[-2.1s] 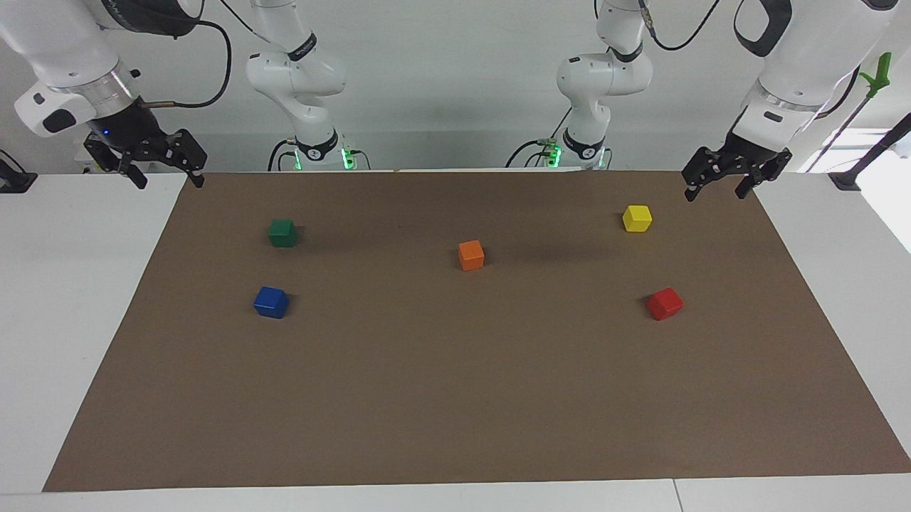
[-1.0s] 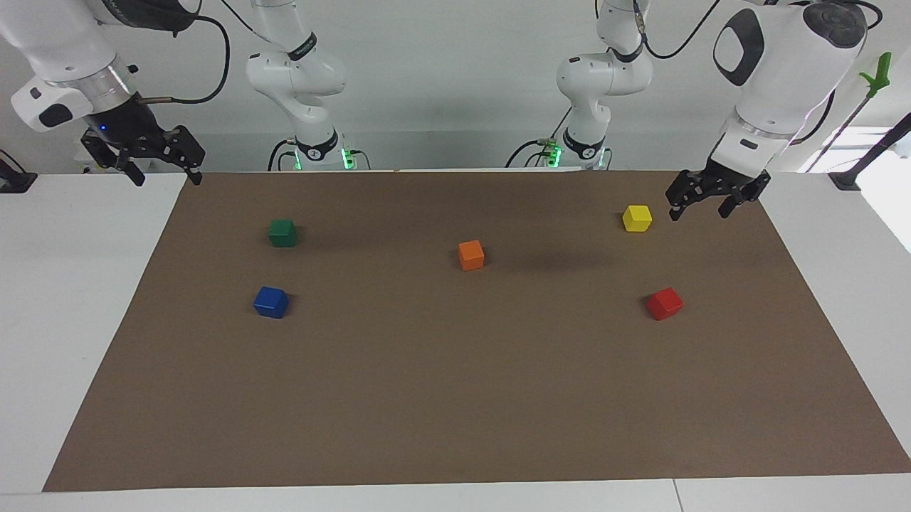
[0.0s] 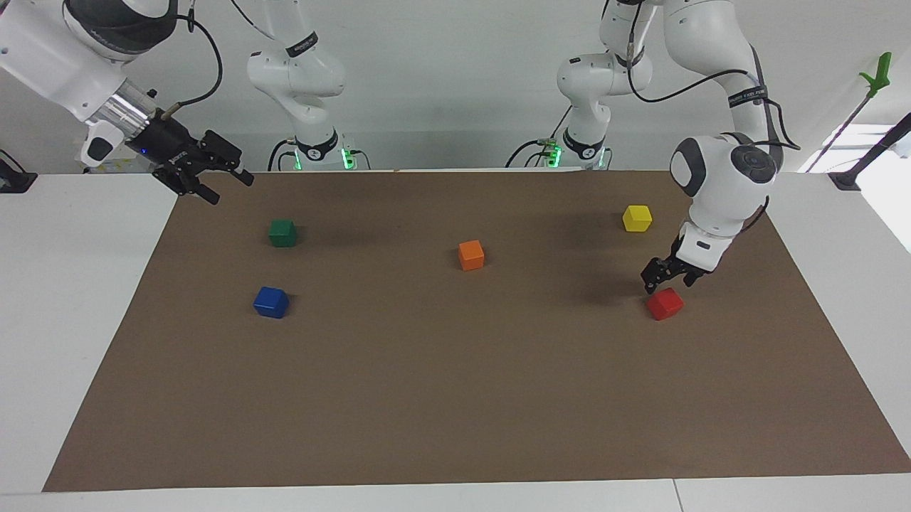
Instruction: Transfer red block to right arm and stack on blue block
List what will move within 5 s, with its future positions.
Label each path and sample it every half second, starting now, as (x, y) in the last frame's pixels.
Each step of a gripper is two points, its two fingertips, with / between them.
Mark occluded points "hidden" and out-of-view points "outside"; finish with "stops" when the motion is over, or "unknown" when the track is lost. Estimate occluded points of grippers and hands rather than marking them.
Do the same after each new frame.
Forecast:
red block: (665, 303) (665, 304) (663, 299) (621, 264) (534, 204) (467, 165) (425, 153) (423, 160) (423, 157) stops
robot's left gripper: (650, 292)/(686, 285) (646, 309)/(679, 300) (654, 307)/(672, 301) (617, 275)/(632, 264) (527, 212)/(534, 196) (480, 175)/(480, 155) (416, 162)/(415, 143) (422, 170)/(420, 151) (423, 166)/(420, 147) (426, 170)/(422, 144) (449, 163)/(444, 131)
robot's right gripper: (219, 200)/(251, 182) (253, 205)/(275, 182) (288, 206)/(300, 174) (331, 194)/(326, 155) (385, 178)/(370, 141) (414, 163)/(392, 130) (425, 177)/(402, 150) (430, 171)/(405, 143) (434, 165)/(420, 149) (434, 163)/(420, 147) (434, 158)/(419, 141)

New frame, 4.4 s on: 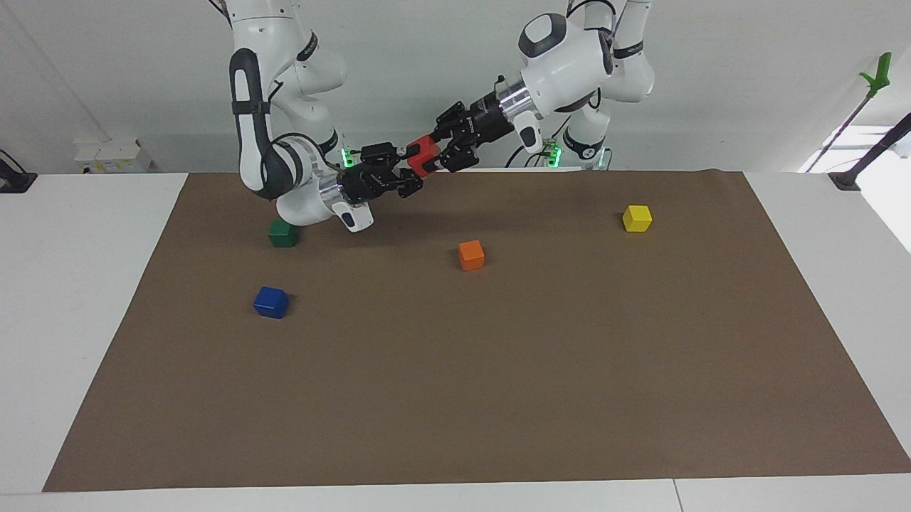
red block: (423, 156) (421, 153) (419, 149) (397, 145) (357, 160) (286, 196) (256, 230) (252, 259) (248, 288) (252, 297) (261, 300)
robot's left gripper: (424, 167)/(421, 145) (439, 165)/(434, 132) (523, 176)/(517, 145) (589, 199)/(591, 173) (634, 195)/(658, 177) (672, 179)/(712, 168) (677, 191)/(720, 182) (669, 189)/(714, 183) stops
robot's right gripper: (434, 164)/(420, 148) (434, 158)/(419, 142) (430, 157)/(416, 141) (408, 157)/(403, 141) (356, 170)/(364, 157) (272, 203)/(294, 196) (235, 243)/(260, 243) (236, 273)/(259, 277) (238, 291)/(261, 297) (240, 295)/(263, 301) (252, 299)/(274, 304)

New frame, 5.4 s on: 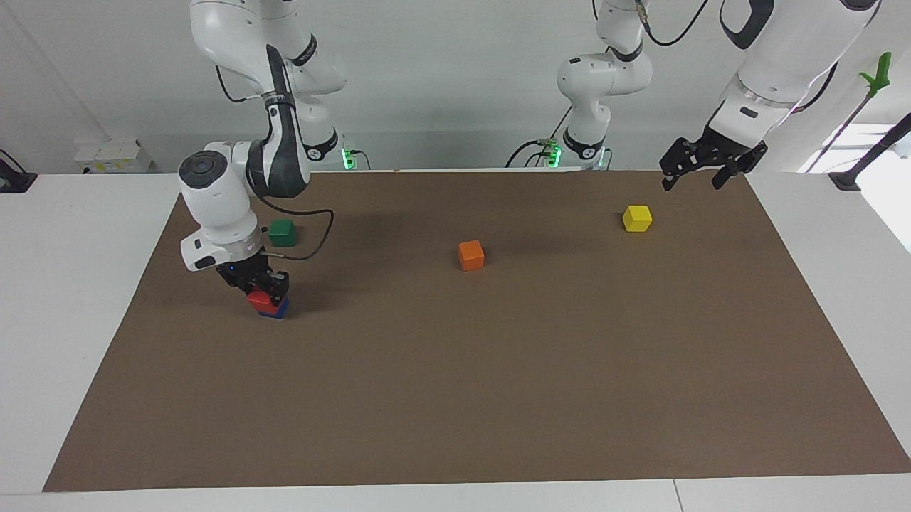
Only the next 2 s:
robot's right gripper: (253, 297)/(276, 303) (245, 293)/(283, 302) (212, 264)/(255, 273) (182, 189)/(229, 197) (165, 166)/(215, 170)

